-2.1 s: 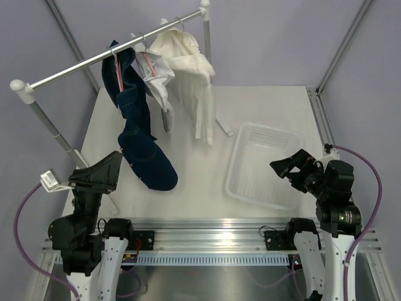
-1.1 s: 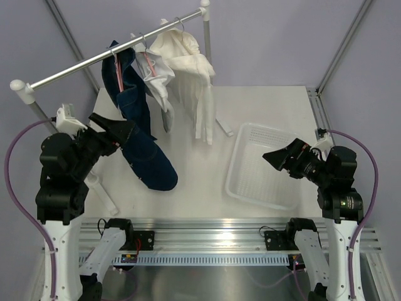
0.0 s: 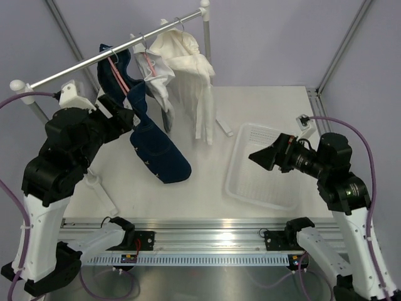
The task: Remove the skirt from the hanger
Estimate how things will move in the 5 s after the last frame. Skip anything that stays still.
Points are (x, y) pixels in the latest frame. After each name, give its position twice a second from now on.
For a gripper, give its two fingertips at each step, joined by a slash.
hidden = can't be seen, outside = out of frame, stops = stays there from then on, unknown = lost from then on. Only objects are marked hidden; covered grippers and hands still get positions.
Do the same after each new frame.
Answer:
dark blue denim skirt: (142, 119) (142, 118) (142, 117) (141, 117) (138, 112) (139, 112) (145, 115) (147, 117) (154, 129) (165, 150) (175, 170)
pink hanger: (119, 76) (119, 77) (118, 77) (118, 77) (116, 74) (116, 75) (119, 73) (122, 76) (131, 93) (139, 120) (146, 147)
robot's left gripper: (113, 120)/(131, 111) (104, 151)/(123, 140) (108, 166)/(128, 155) (107, 167)/(127, 157) (105, 168)/(126, 158) (107, 169)/(127, 159) (109, 169)/(129, 160) (110, 168)/(130, 160) (113, 153)/(130, 148) (126, 132)/(141, 130) (134, 133)/(146, 132)
robot's right gripper: (250, 155)/(264, 156) (187, 131)/(205, 122) (153, 121)/(168, 108) (134, 109)/(146, 99) (139, 103)/(141, 102) (137, 102)/(139, 100) (140, 94)/(142, 92) (135, 90)/(137, 88) (154, 102)/(156, 100) (169, 149)/(171, 147) (178, 162)/(179, 161)

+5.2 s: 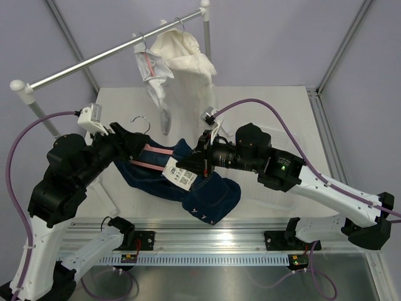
dark blue denim skirt: (179, 177) (177, 179) (176, 179) (175, 180) (173, 175) (170, 172) (167, 171) (176, 172) (196, 170) (198, 165) (205, 148)
pink hanger: (149, 156) (146, 158) (143, 158) (142, 160) (140, 157) (139, 154) (138, 155) (149, 152) (154, 156) (148, 169) (138, 183)
robot's left gripper: (138, 136)/(149, 135) (141, 138)/(148, 137) (144, 139)/(149, 139) (147, 140)/(147, 140) (145, 136)/(146, 136) (145, 133)/(145, 133) (144, 135)/(144, 135) (141, 135)/(141, 135) (145, 133)/(145, 133) (158, 129)/(158, 129) (117, 142)/(117, 142)
robot's right gripper: (177, 163)/(179, 161) (175, 163)/(176, 161) (172, 164)/(174, 162) (173, 164)/(174, 163) (170, 163)/(182, 150) (198, 176)/(212, 158) (205, 171)/(206, 169) (224, 161)/(224, 161) (252, 167)/(252, 167) (217, 163)/(217, 163) (214, 119)/(214, 119)

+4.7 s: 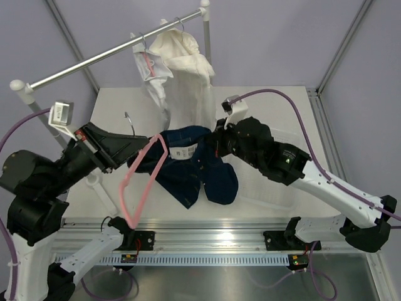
dark blue denim skirt: (189, 162) (226, 136) (270, 111) (271, 136) (262, 152) (265, 163) (261, 164) (258, 164) (259, 172) stops
pink hanger: (145, 177) (140, 183) (144, 185) (149, 182) (147, 185) (147, 187) (147, 189) (149, 189) (153, 188) (156, 186) (156, 186)
robot's left gripper: (148, 137)/(148, 137) (119, 148)/(119, 149) (150, 145)/(150, 145) (155, 144)/(155, 144) (153, 147)/(153, 147) (153, 150)/(154, 150) (153, 152)/(153, 152) (153, 152)/(153, 152) (159, 155)/(159, 155) (159, 158)/(159, 158) (155, 156)/(155, 156)
robot's right gripper: (207, 138)/(207, 138) (226, 100)/(226, 100) (303, 55)/(303, 55) (282, 85)/(282, 85) (300, 126)/(300, 126) (301, 136)/(301, 136) (250, 135)/(250, 135) (259, 143)/(259, 143) (267, 163)/(267, 163) (257, 147)/(280, 154) (218, 149)/(229, 152)

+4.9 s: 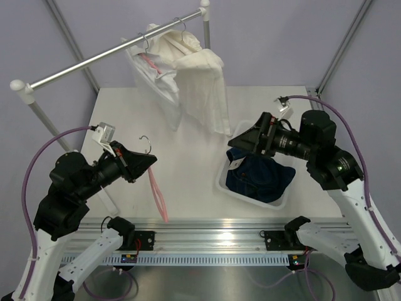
pink hanger: (157, 187) (150, 178) (149, 178) (148, 178) (147, 178) (145, 176) (140, 168) (121, 130) (100, 104) (87, 95) (82, 97)
robot's left gripper: (156, 156)/(156, 156) (154, 155)/(154, 155) (152, 156)/(152, 156) (150, 156)/(150, 156) (149, 156)/(149, 156) (147, 155)/(148, 155) (127, 153)/(150, 157) (76, 165)/(91, 166) (84, 168)/(100, 166) (81, 174)/(97, 172) (81, 175)/(96, 172)
robot's right gripper: (229, 142)/(240, 147) (178, 179)/(197, 168) (172, 188)/(192, 173) (179, 173)/(201, 158) (164, 194)/(182, 177) (162, 201)/(175, 189) (170, 198)/(170, 198) (149, 161)/(150, 161) (127, 133)/(127, 133) (117, 121)/(117, 120) (109, 130)/(115, 125)

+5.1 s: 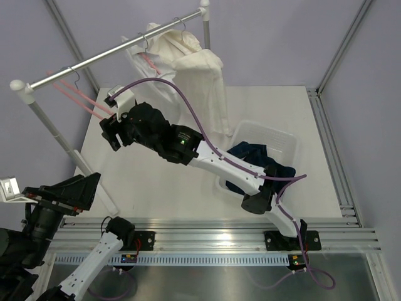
pink hanger: (81, 98) (89, 100) (91, 104) (86, 104) stops
white skirt: (156, 83) (156, 83) (156, 83) (152, 83) (143, 83) (148, 80) (164, 107) (178, 153) (180, 168) (181, 171) (183, 171)
pink hanger: (150, 66) (150, 66) (150, 66) (146, 67) (138, 68) (142, 63) (157, 91) (170, 136) (173, 153) (175, 158) (177, 159)
robot's left gripper: (82, 175)/(97, 172) (95, 170)/(112, 167) (101, 168)/(118, 165) (104, 167)/(121, 165) (115, 164)/(132, 165) (126, 163)/(143, 164) (134, 153)/(149, 154) (154, 131)/(167, 130) (164, 131)/(176, 131) (170, 136)/(178, 137) (178, 140)/(179, 140)
robot's right gripper: (104, 135)/(121, 120) (146, 85)/(173, 70) (168, 82)/(183, 72) (164, 94)/(175, 85) (164, 89)/(165, 88) (171, 81)/(172, 80) (182, 98)/(184, 97) (203, 141)/(205, 140) (201, 156)/(202, 155) (205, 156)/(206, 155) (204, 161)/(215, 150)

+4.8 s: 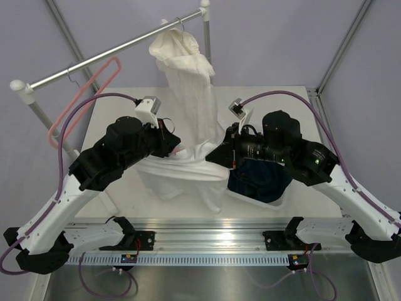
pink hanger: (84, 102) (90, 103) (87, 104) (88, 102) (89, 103) (91, 104) (92, 101) (89, 100) (93, 100) (94, 104) (91, 104)
white skirt: (184, 171) (182, 169) (180, 168) (179, 168) (178, 169) (189, 165) (206, 177) (210, 173) (239, 178) (355, 252) (291, 177)
pink hanger: (177, 159) (177, 159) (176, 158) (176, 159) (174, 159) (178, 152) (165, 139) (163, 133) (171, 148) (172, 152) (171, 157)
robot's left gripper: (178, 139)/(179, 139) (177, 139)/(178, 139) (176, 138)/(177, 138) (175, 138)/(176, 139) (175, 139)/(175, 139) (173, 132)/(174, 132) (175, 121)/(176, 121) (179, 117)/(179, 117) (178, 134)/(179, 134) (173, 132)/(174, 132) (174, 132)/(174, 133)
robot's right gripper: (207, 157)/(209, 155) (217, 174)/(228, 158) (221, 186)/(231, 173) (223, 188)/(230, 172) (221, 179)/(221, 179) (241, 174)/(241, 174) (266, 183)/(266, 183) (234, 181)/(234, 181) (279, 182)/(279, 182) (394, 205)/(394, 205) (273, 119)/(273, 119)

